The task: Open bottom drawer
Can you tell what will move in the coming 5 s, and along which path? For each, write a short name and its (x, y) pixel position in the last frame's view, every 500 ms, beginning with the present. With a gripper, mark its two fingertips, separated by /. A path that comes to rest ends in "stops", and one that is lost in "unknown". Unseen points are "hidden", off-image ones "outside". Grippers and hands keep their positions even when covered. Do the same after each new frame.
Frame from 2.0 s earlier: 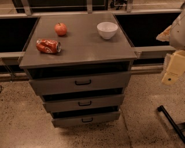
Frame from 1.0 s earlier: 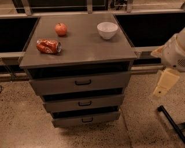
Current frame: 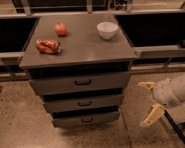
robot gripper with yellow fingers: (138, 84)/(141, 125) (135, 91)/(135, 130) (131, 98)/(129, 134) (128, 97)/(127, 132) (122, 102)/(123, 136) (118, 104)/(122, 136) (117, 103)/(122, 136) (112, 104)/(118, 132) (108, 107)/(114, 133) (107, 108)/(112, 134) (108, 109)/(114, 133)

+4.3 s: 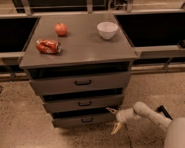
grey bottom drawer with black handle: (86, 117) (86, 117) (86, 117) (86, 117) (86, 117) (86, 118) (86, 120) (86, 122) (86, 123) (86, 123) (87, 125)
robot gripper with yellow fingers: (106, 108)/(112, 134) (108, 108)/(113, 133) (109, 109)/(114, 132) (110, 109)/(114, 130) (109, 111)/(112, 126) (109, 112)/(110, 124) (108, 115)/(110, 127) (108, 114)/(113, 132) (108, 115)/(113, 135) (107, 118)/(113, 138) (108, 124)/(112, 140)

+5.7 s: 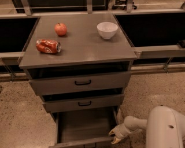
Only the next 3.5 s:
robot gripper with yellow fingers: (109, 134)/(111, 143) (108, 133)/(112, 144) (108, 129)/(114, 147) (108, 133)/(114, 147) (108, 137)/(115, 147) (109, 140)/(115, 147) (109, 140)/(116, 147) (111, 131)/(120, 147)

